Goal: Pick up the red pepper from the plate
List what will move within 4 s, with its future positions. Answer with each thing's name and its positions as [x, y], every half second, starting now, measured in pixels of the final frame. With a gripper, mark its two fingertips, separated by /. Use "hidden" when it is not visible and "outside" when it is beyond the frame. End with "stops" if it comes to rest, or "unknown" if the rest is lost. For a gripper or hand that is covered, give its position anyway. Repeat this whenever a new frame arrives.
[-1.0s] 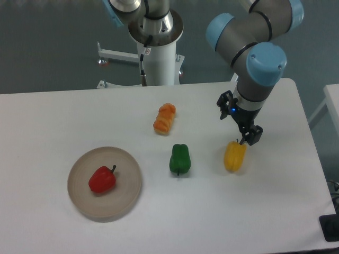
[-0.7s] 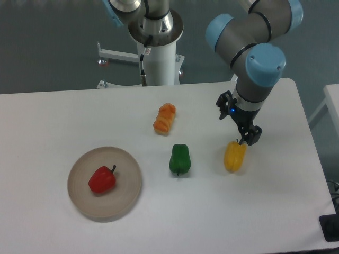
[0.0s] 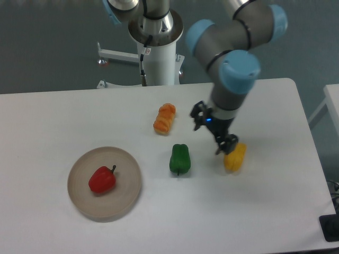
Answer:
red pepper: [102, 180] [102, 180] [102, 180] [102, 180] [103, 180] [106, 179] [153, 156] [198, 137] [218, 129]
gripper: [222, 151]/[201, 129] [160, 167]/[140, 145] [124, 182]/[107, 160] [110, 186]/[94, 164] [114, 192]/[99, 172] [108, 187]/[101, 178] [163, 159]/[152, 152] [208, 141]/[198, 133] [232, 132]/[223, 123]

